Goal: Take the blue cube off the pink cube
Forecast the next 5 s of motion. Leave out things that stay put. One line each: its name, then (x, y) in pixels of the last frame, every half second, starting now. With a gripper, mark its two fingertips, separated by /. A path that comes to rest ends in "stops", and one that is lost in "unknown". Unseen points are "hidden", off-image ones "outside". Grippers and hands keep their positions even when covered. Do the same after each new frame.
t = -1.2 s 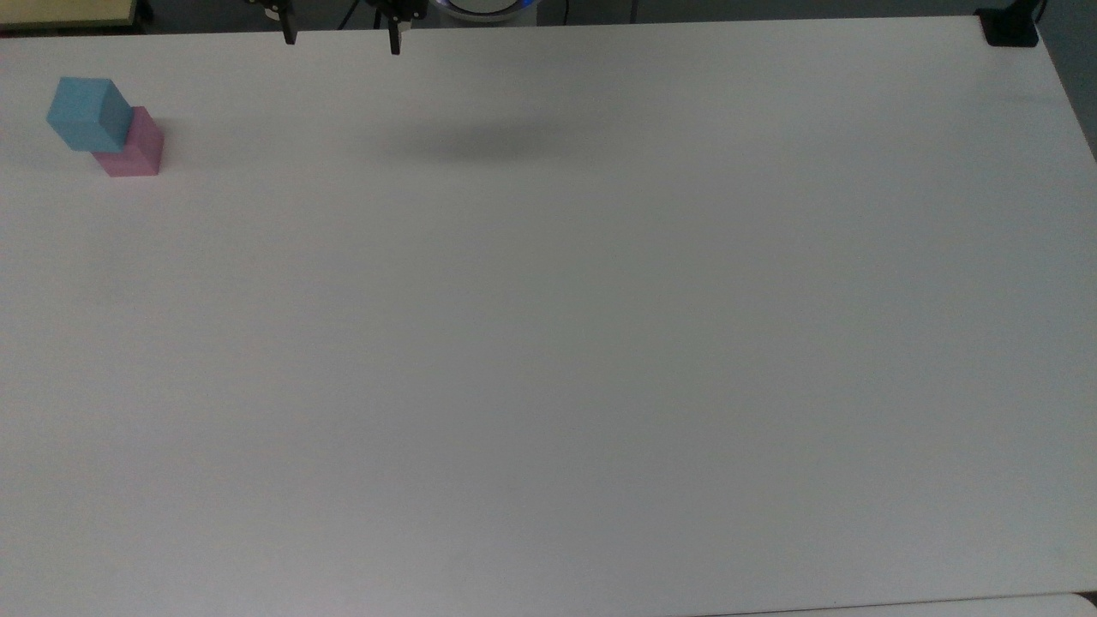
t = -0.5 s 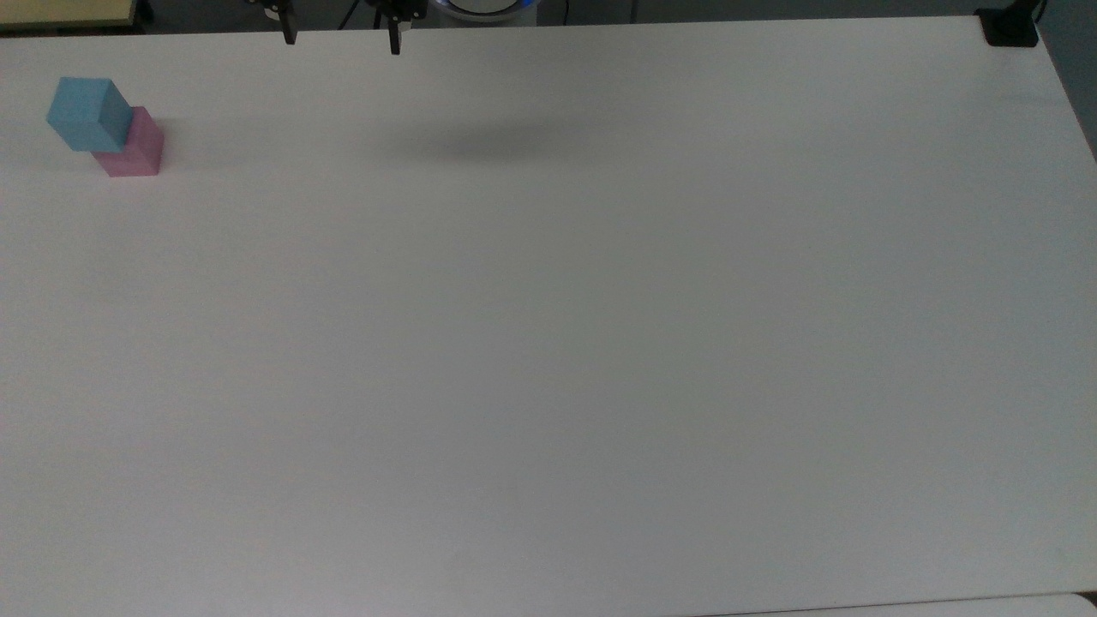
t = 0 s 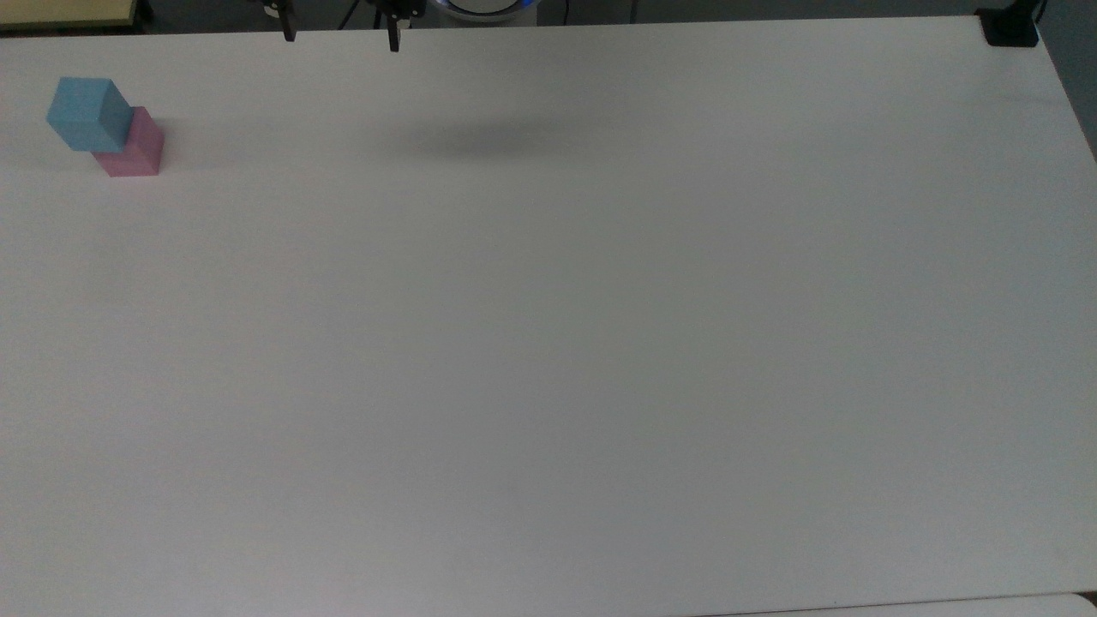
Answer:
blue cube: (89, 115) (89, 115) (89, 115) (89, 115) (89, 115) (89, 116) (93, 132) (189, 183) (285, 236) (313, 261) (322, 269)
gripper: (291, 21)/(387, 31) outside outside (49, 81)/(134, 84) (27, 85)/(109, 93) (50, 102)/(115, 107) (48, 114)/(97, 118) (162, 175)/(211, 177) (257, 218)/(303, 219) (288, 252)/(335, 254) (270, 247)/(346, 251)

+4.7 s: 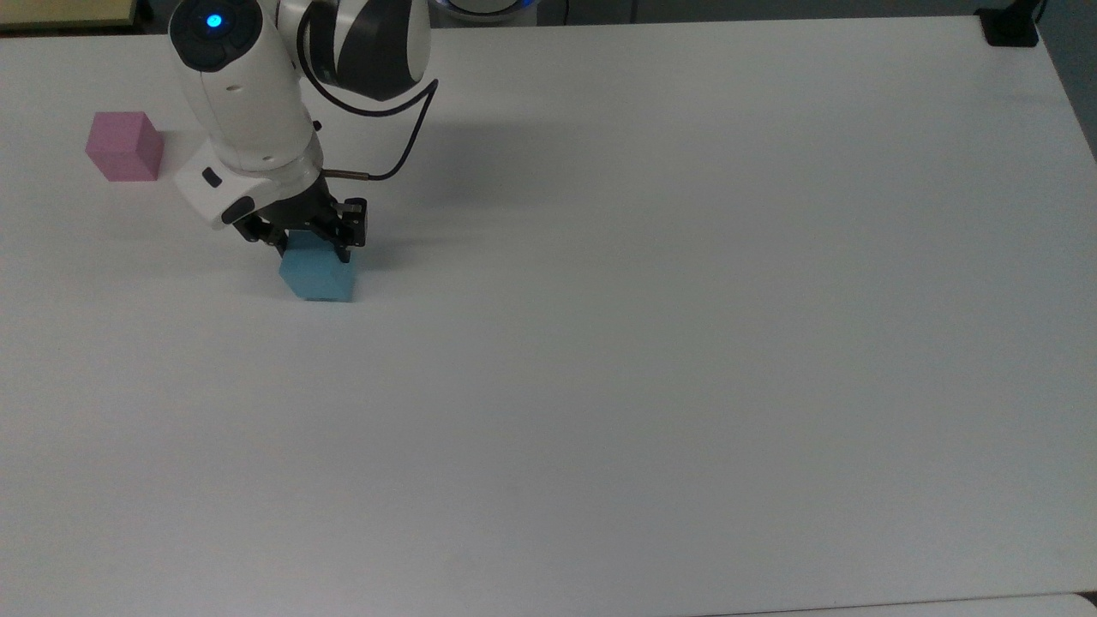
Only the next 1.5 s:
gripper: (284, 252)/(338, 254) (267, 246)/(345, 251) (226, 136)/(310, 152) outside

